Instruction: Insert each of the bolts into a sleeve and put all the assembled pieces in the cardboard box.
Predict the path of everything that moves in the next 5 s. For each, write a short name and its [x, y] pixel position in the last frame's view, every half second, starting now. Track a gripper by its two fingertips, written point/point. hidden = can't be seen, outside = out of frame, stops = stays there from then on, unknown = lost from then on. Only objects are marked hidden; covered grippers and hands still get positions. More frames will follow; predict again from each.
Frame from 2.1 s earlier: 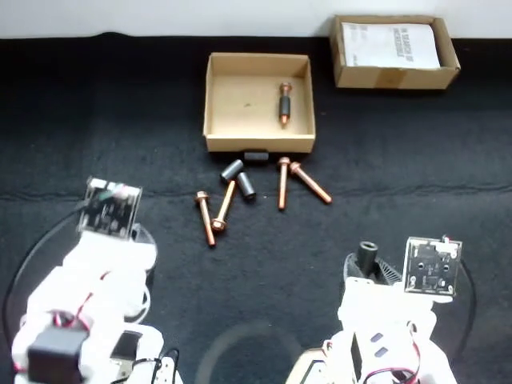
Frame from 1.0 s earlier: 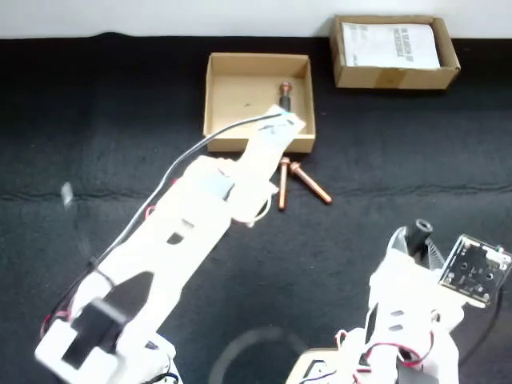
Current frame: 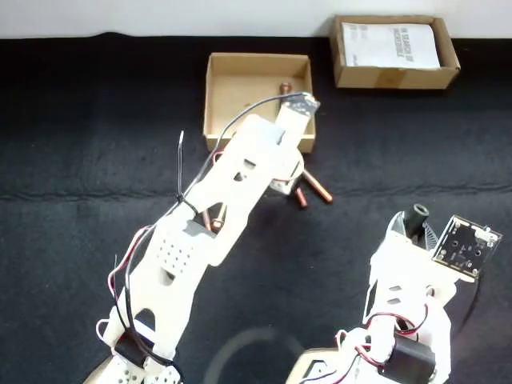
black sleeve: [415, 220] [415, 218] [415, 217] [415, 217] [409, 215] [377, 207] [346, 199] [317, 193] [299, 197] [280, 200] [278, 201]
copper bolt: [294, 183] [295, 183] [294, 183] [284, 184] [267, 178] [276, 146] [284, 115] [288, 95] [275, 124] [261, 153] [268, 156]
left gripper: [277, 168]/[294, 172] [283, 166]/[302, 173] [282, 166]/[302, 172] [273, 166]/[289, 170] [270, 160]/[280, 164] [276, 129]/[287, 133] [282, 99]/[295, 103] [285, 81]/[298, 85] [271, 112]/[285, 116] [258, 143]/[271, 147] [264, 145]/[279, 150]
right gripper: [401, 213]/[424, 222] [401, 210]/[425, 219] [401, 209]/[425, 218] [401, 209]/[425, 218] [395, 207]/[419, 216] [364, 201]/[387, 207] [333, 194]/[356, 197] [305, 190]/[327, 190] [286, 194]/[309, 192] [268, 199]/[290, 195] [265, 199]/[287, 194]

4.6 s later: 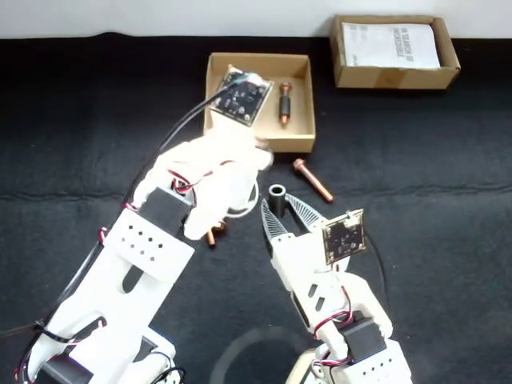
black sleeve: [277, 201] [278, 200] [279, 200] [281, 199] hidden [277, 196] [293, 192] [310, 180] [320, 143] [312, 90] hidden
copper bolt: [258, 158] [270, 155] [282, 152] [287, 153] [278, 184] [277, 196] [292, 197] [309, 184] [319, 146] [302, 93] [260, 90]
left gripper: [255, 150]/[269, 154] [266, 144]/[281, 149] [277, 138]/[293, 144] [283, 138]/[300, 143] [271, 168]/[291, 174] [266, 182]/[285, 194] [262, 205]/[288, 224] [210, 179]/[216, 181] [145, 168]/[151, 170] [134, 190]/[141, 191] [134, 195]/[141, 195]
right gripper: [264, 200]/[286, 195] [265, 199]/[288, 194] [267, 199]/[289, 193] [269, 198]/[291, 193] [269, 198]/[291, 193] [265, 195]/[286, 190] [279, 186]/[304, 187] [295, 172]/[322, 174] [303, 134]/[333, 137] [286, 88]/[312, 89] [250, 88]/[270, 85]

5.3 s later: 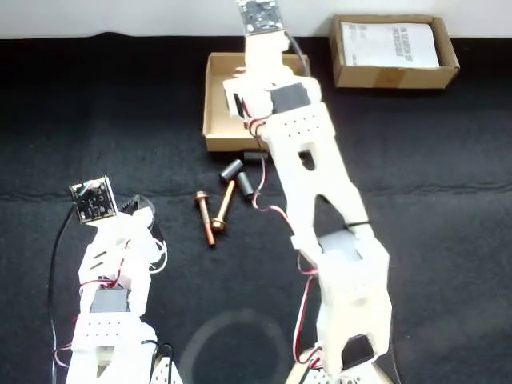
black sleeve: hidden hidden hidden hidden [243, 108] [235, 110] hidden hidden hidden [228, 113] [228, 113]
copper bolt: [246, 93] [257, 91] [259, 97] [260, 104] [249, 110] [238, 113] hidden hidden hidden [230, 116] [231, 116]
left gripper: [134, 196]/[141, 196] [134, 198]/[141, 198] [132, 198]/[139, 198] [130, 198]/[136, 198] [130, 198]/[136, 198] [130, 198]/[136, 198] [130, 198]/[136, 198] [129, 197]/[136, 197] [129, 196]/[135, 196] [133, 198]/[140, 198] [155, 206]/[161, 206]
right gripper: [238, 91]/[256, 87] [247, 90]/[266, 86] [249, 91]/[270, 86] [251, 92]/[274, 86] [254, 98]/[280, 92] [254, 140]/[277, 134] [243, 173]/[265, 166] [238, 184]/[255, 178] [243, 173]/[258, 167] [261, 159]/[277, 154] [329, 172]/[348, 171]

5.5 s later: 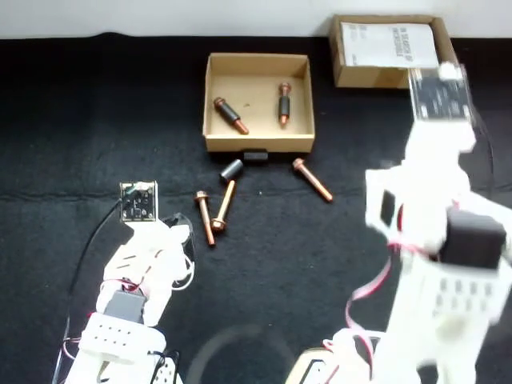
copper bolt: [313, 180] [313, 180] [313, 180] [313, 180] [312, 180] [312, 181] [312, 181] [311, 181] [311, 181] [311, 181] [303, 186]
left gripper: [176, 214]/[182, 215] [223, 195]/[231, 197] [270, 176]/[279, 180] [309, 161]/[319, 164] [311, 158]/[325, 159] [314, 155]/[331, 153] [310, 156]/[328, 152] [298, 162]/[314, 157] [294, 165]/[310, 160] [291, 168]/[306, 161] [291, 171]/[302, 167]
right gripper: [396, 186]/[419, 188] [388, 211]/[412, 214] [381, 236]/[404, 241] [374, 257]/[398, 262] stops

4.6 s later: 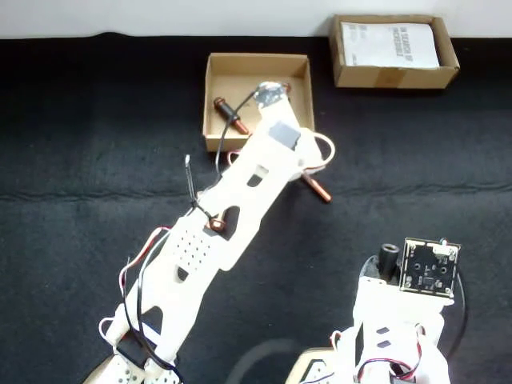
black sleeve: [388, 262] [388, 262] [374, 224] [352, 206] [310, 200] [304, 192] [298, 186] stops
copper bolt: [310, 181] [302, 187] [279, 171] [272, 158] [262, 120] [226, 79] [188, 42] [138, 57] [133, 130] [185, 167] [236, 156]
left gripper: [290, 168]/[306, 162] [291, 171]/[302, 168] [274, 152]/[284, 152] [268, 137]/[278, 138] [258, 97]/[270, 98] [221, 62]/[238, 64] [181, 28]/[201, 31] [130, 40]/[154, 47] [128, 116]/[152, 124] [183, 156]/[201, 162] [233, 140]/[252, 151]
right gripper: [374, 257]/[398, 262] [374, 257]/[398, 262] [362, 223]/[384, 223] [340, 205]/[362, 204] [298, 198]/[320, 196] [291, 190]/[313, 188] [286, 183]/[308, 182] stops

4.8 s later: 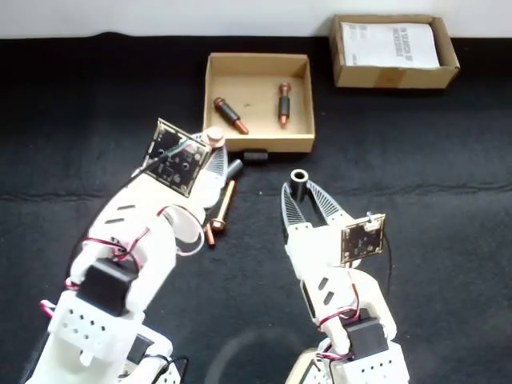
black sleeve: [298, 186] [298, 186] [298, 186] [298, 186] [298, 186] hidden [308, 185] [309, 185] [311, 186] [308, 177] [290, 132]
copper bolt: [206, 151] [274, 154] [309, 132] [308, 138] [306, 139] [304, 154] [305, 176] [308, 188] [310, 189] [308, 180] [290, 136]
left gripper: [204, 138]/[222, 146] [272, 138]/[291, 150] [307, 118]/[324, 126] [305, 122]/[323, 129] [303, 123]/[322, 131] [299, 138]/[318, 146] [298, 162]/[324, 179] [263, 179]/[287, 196] [203, 185]/[218, 194] [152, 190]/[160, 193] [136, 192]/[144, 194]
right gripper: [286, 183]/[308, 182] [286, 183]/[308, 182] [286, 183]/[308, 182] [286, 184]/[308, 183] [286, 185]/[308, 184] [286, 185]/[310, 184] [291, 182]/[314, 182] [295, 182]/[319, 181] [297, 183]/[320, 182] [295, 175]/[318, 174] [277, 132]/[299, 130]

